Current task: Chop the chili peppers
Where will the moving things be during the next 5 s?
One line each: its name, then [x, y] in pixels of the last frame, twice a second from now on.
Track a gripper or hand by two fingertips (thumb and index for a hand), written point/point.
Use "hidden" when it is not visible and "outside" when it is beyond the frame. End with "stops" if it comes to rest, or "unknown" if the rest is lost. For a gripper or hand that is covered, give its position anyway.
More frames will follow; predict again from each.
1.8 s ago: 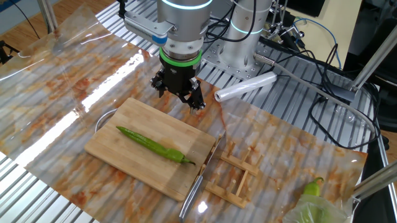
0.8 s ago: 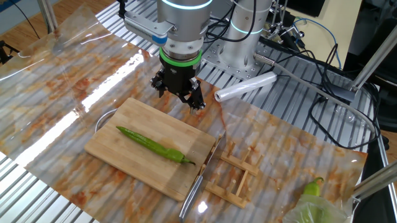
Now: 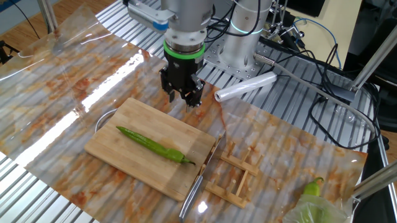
gripper: [189, 111]/[171, 100] [182, 110]/[178, 107] [182, 112]/[182, 112] [185, 117]/[185, 117] [188, 125]/[185, 122] [195, 135]/[185, 127] [198, 142]/[188, 134] [207, 150]/[198, 141] [210, 152]/[200, 143] stops

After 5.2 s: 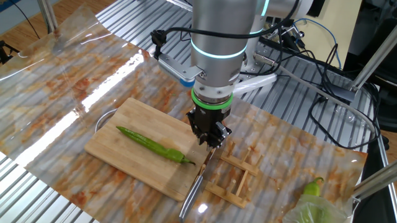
gripper: [211, 150]/[202, 143] [212, 151]/[201, 142] [210, 149]/[202, 143] [206, 146]/[206, 146] [206, 147]/[206, 147] [206, 147]/[206, 147] [209, 155]/[206, 152] [217, 162]/[203, 150] [222, 168]/[202, 152] [220, 172]/[204, 160] [220, 174]/[204, 162]

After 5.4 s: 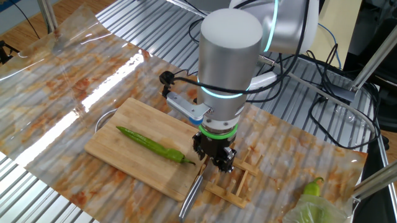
steel knife: [201, 174] [201, 174] [201, 174] [201, 174] [201, 174] [201, 174] [202, 173] [203, 170] [204, 167] [202, 163] [195, 157]
gripper: [220, 173]/[204, 160] [222, 170]/[205, 158] [222, 171]/[206, 159] [222, 172]/[206, 160] [219, 171]/[209, 164] [217, 170]/[211, 165] [218, 168]/[217, 167] [218, 166]/[218, 165] [220, 161]/[220, 161] [221, 154]/[221, 154] [213, 146]/[213, 146]

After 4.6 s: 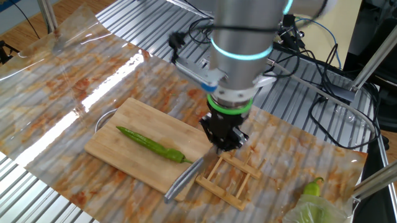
steel knife: [200, 162] [194, 158] [185, 160] [176, 163] [167, 166] [163, 168] [162, 169] [163, 172] stops
gripper: [221, 154]/[221, 154] [213, 146]/[213, 146] [202, 148]/[202, 148] [186, 151]/[186, 151] [181, 158]/[181, 158] [179, 157]/[179, 157] [179, 160]/[178, 159] stops

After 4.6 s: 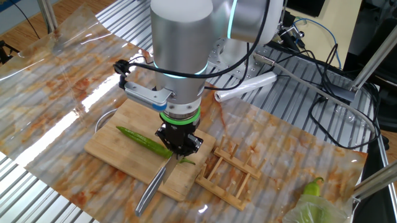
steel knife: [164, 170] [164, 173] [164, 177] [164, 178] [164, 170] [164, 153] [167, 149] [170, 151] [176, 153] [184, 151] [186, 151]
long green chili pepper: [155, 146] [149, 148] [143, 150] [138, 151] [138, 152] [138, 151] [139, 150] [139, 150] [140, 148] stops
human hand: outside outside outside outside outside outside outside [101, 195]/[111, 176] [120, 155]/[131, 141] [131, 151]/[145, 138] [92, 181]/[105, 166]
gripper: [179, 158]/[179, 158] [178, 163]/[178, 163] [179, 168]/[178, 168] [179, 168]/[179, 168] [181, 158]/[180, 158] [181, 145]/[181, 145] [187, 139]/[187, 139] [191, 139]/[191, 138] [196, 138]/[195, 137] [198, 136]/[198, 136] [201, 137]/[201, 137]

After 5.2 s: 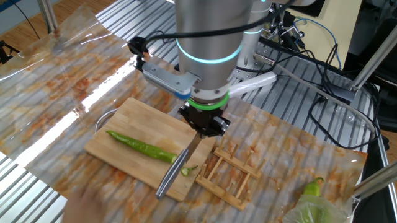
steel knife: [187, 151] [188, 152] [180, 158] [173, 162] [167, 161] [162, 161] [161, 162] stops
gripper: [204, 136]/[204, 136] [205, 137]/[205, 137] [197, 140]/[197, 139] [181, 148]/[181, 148] [174, 147]/[174, 147] [170, 146]/[170, 146] [173, 148]/[172, 147] stops

